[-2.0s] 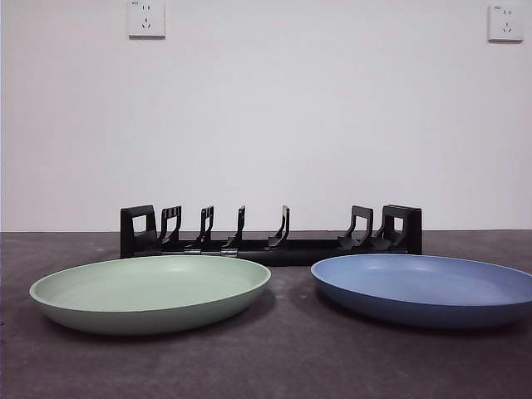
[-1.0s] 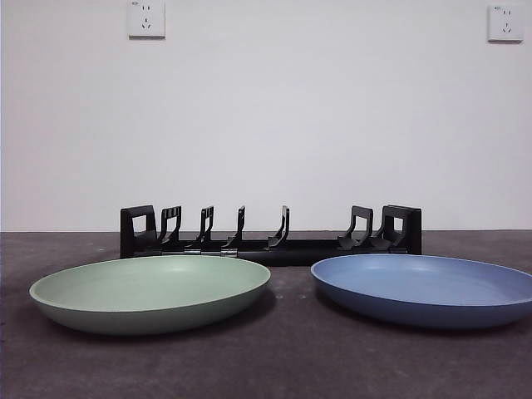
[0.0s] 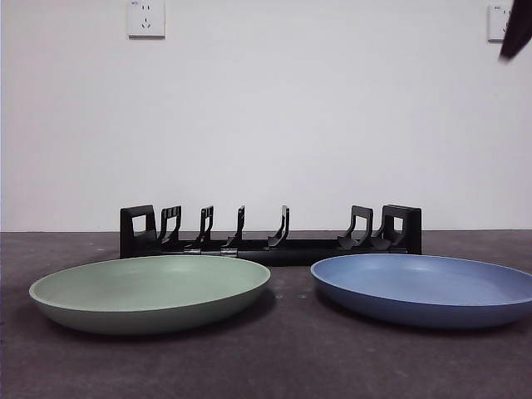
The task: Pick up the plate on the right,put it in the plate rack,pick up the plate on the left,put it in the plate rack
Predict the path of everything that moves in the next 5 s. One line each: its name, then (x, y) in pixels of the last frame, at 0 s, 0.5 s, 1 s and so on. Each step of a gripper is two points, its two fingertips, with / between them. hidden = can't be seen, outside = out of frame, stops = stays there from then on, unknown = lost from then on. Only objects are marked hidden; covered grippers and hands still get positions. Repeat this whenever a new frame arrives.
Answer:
blue plate: (426, 291) (426, 291) (426, 291) (426, 291) (419, 269) (368, 101) (320, 43) (323, 42) (314, 43) (270, 65) (201, 56)
left gripper: outside outside (159, 45)/(160, 38) (164, 56)/(173, 32) (188, 44)/(193, 35) (214, 34)/(220, 27) (232, 88)/(238, 15) (246, 68)/(246, 57) (252, 65)/(250, 55) (243, 68)/(239, 59) (208, 19)/(202, 13)
right gripper: (503, 60)/(530, 79) (481, 186)/(530, 197) (471, 262)/(530, 270) (488, 287)/(527, 292) (495, 252)/(507, 255) (452, 101)/(459, 107) (409, 70)/(415, 78) (394, 66)/(407, 88) (370, 30)/(410, 72) (370, 0)/(420, 1) outside

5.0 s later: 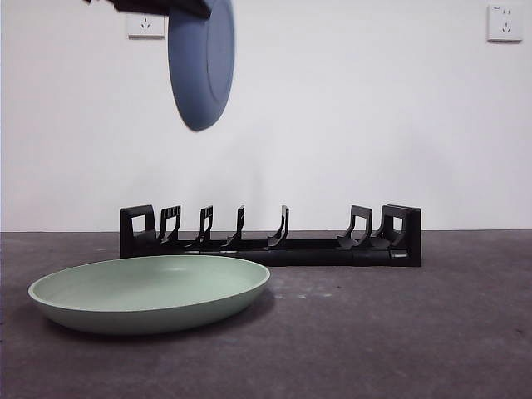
blue plate: (201, 54) (194, 113) (191, 165) (186, 188) (188, 190) (193, 190) stops
left gripper: (208, 16)/(202, 10) (204, 94)/(197, 88) (204, 147)/(197, 141) (201, 170)/(194, 164) (199, 171)/(196, 165) (193, 164)/(208, 159) (172, 101)/(196, 94) (133, 22)/(162, 7) outside outside outside
right gripper: outside (403, 1)/(458, 44) (388, 20)/(446, 87) (382, 22)/(438, 88) (379, 23)/(435, 87) (377, 23)/(432, 87) (367, 25)/(420, 86) (336, 58)/(391, 109) (269, 173)/(328, 209) (226, 249)/(293, 276) (224, 279)/(270, 292)

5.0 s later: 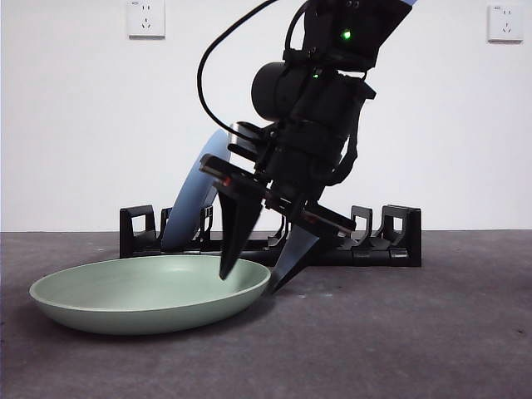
green plate: (150, 294) (131, 298) (178, 206) (262, 120) (277, 79) (280, 69) (281, 67) (285, 67) (305, 55) (287, 99) (280, 151)
left gripper: outside outside outside outside (165, 98)/(205, 55) (192, 89)/(201, 68) (198, 87)/(201, 71) (230, 74)/(230, 61) (299, 31)/(294, 23) (297, 79)/(292, 72) (300, 133)/(295, 127)
right gripper: (223, 278)/(271, 293) (241, 282)/(248, 283) (281, 194)/(288, 196) (356, 116)/(363, 119) (376, 85)/(383, 89) (381, 86)/(388, 91) (376, 79)/(389, 93) (367, 15)/(417, 52) outside outside outside

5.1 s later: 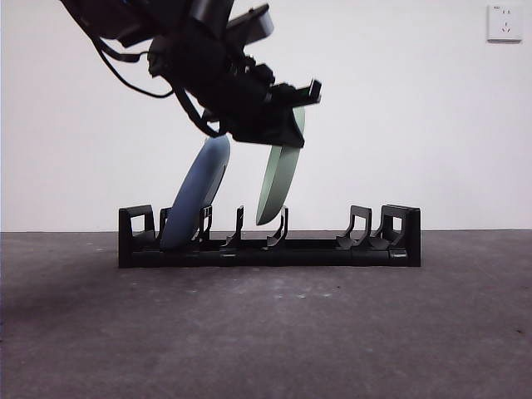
green plate: (281, 164) (268, 195) (278, 196) stops
left gripper: (302, 145)/(297, 140) (291, 177)/(286, 171) (279, 178)/(298, 178) (288, 132)/(308, 129) outside outside outside outside outside outside outside

